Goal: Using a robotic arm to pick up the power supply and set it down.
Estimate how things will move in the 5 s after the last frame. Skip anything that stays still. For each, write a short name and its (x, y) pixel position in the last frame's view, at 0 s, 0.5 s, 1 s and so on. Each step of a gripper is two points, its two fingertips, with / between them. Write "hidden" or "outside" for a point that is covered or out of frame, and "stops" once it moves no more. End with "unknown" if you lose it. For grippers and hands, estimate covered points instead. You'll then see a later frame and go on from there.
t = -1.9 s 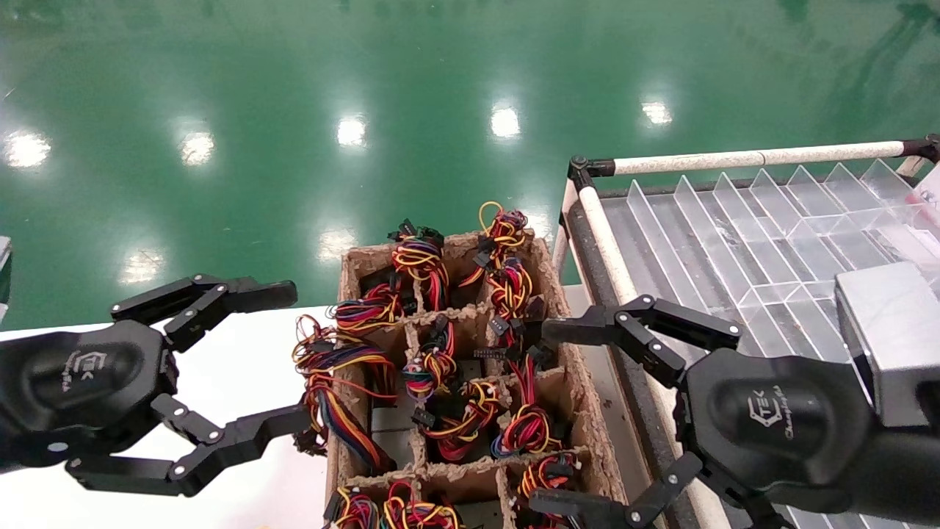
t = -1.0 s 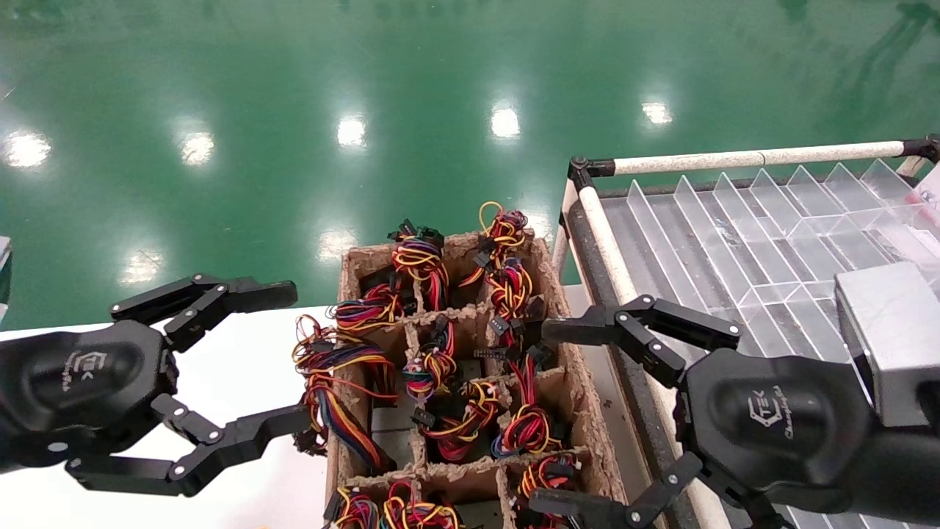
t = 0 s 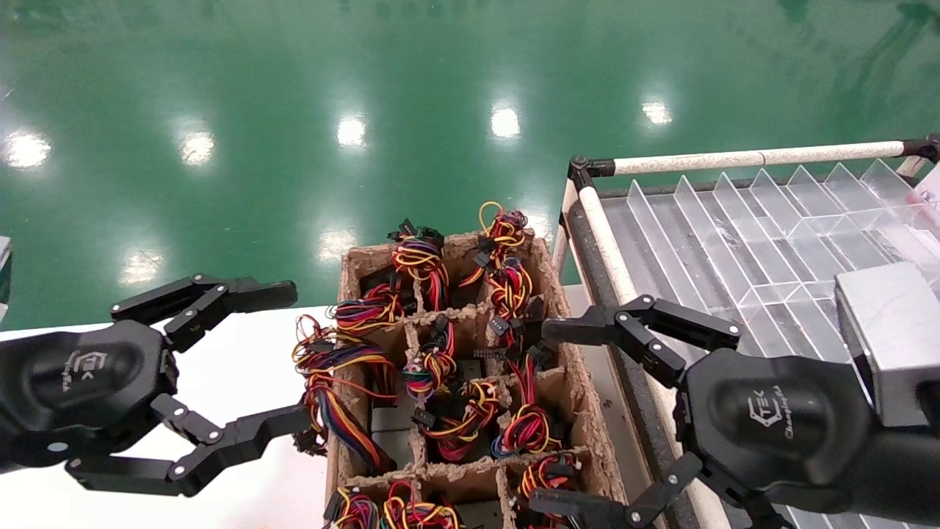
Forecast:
gray power supply with colored cables: (427, 289) (427, 289) (427, 289) (427, 289) (427, 289) (427, 289) (427, 289) (427, 288) (432, 270) (442, 165) (577, 134)
left gripper: (294, 294)/(308, 416) (297, 295)/(311, 411) (307, 311)/(318, 389) (318, 326)/(324, 366) (324, 336)/(327, 352) stops
right gripper: (543, 331)/(530, 501) (543, 331)/(530, 501) (529, 293)/(510, 434) (515, 256)/(491, 367) (483, 234)/(458, 313) (435, 236)/(418, 286) (431, 243)/(420, 276) (427, 250)/(423, 266) (423, 216)/(419, 234) (438, 12)/(433, 31) (577, 4)/(573, 21)

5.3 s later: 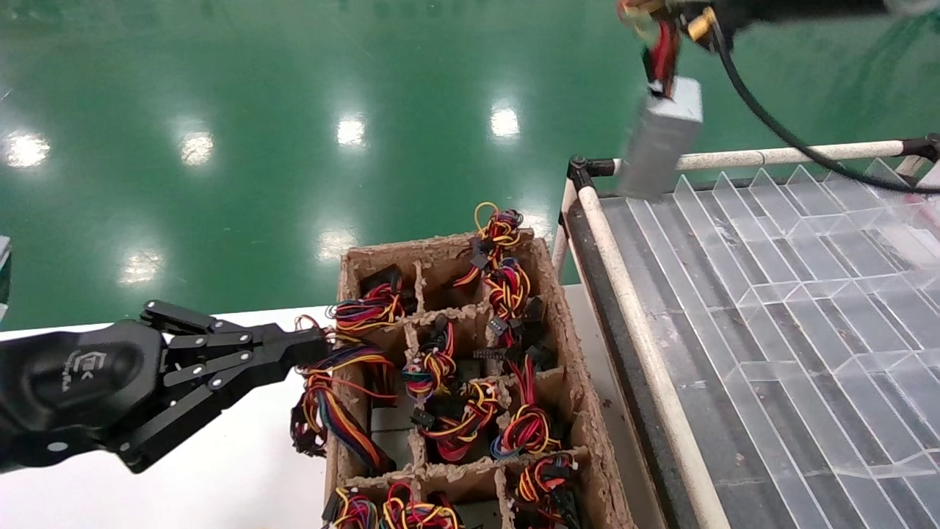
gray power supply with colored cables: (658, 116) (642, 149) (623, 153) (619, 163) (619, 167) (615, 175) stops
left gripper: (323, 336)/(326, 350) (323, 336)/(326, 350) (323, 336)/(326, 350) (323, 336)/(326, 350) (323, 336)/(326, 350) (323, 336)/(326, 350) (323, 336)/(326, 350) (324, 336)/(327, 351) (323, 328)/(328, 360) (316, 314)/(326, 379) (306, 305)/(318, 396)
right gripper: (661, 0)/(656, 15) (637, 47)/(635, 66) (607, 57)/(606, 77) (600, 68)/(600, 89) (597, 70)/(597, 92) (597, 54)/(592, 100) (599, 43)/(585, 123) (587, 67)/(564, 153) (568, 113)/(532, 195) (561, 173)/(525, 272) (551, 251)/(528, 385)

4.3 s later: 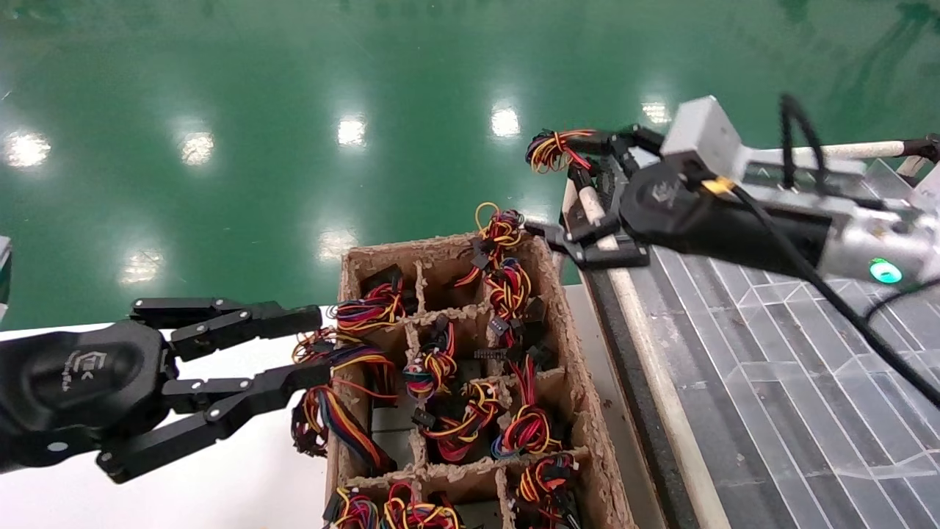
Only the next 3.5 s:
left gripper: (320, 317)/(329, 372) (310, 308)/(321, 389) (300, 299)/(313, 406) (294, 294)/(308, 416) stops
right gripper: (566, 143)/(524, 226) (555, 220)/(527, 340) (545, 297)/(529, 453) (540, 340)/(530, 515) (542, 333)/(530, 504) stops

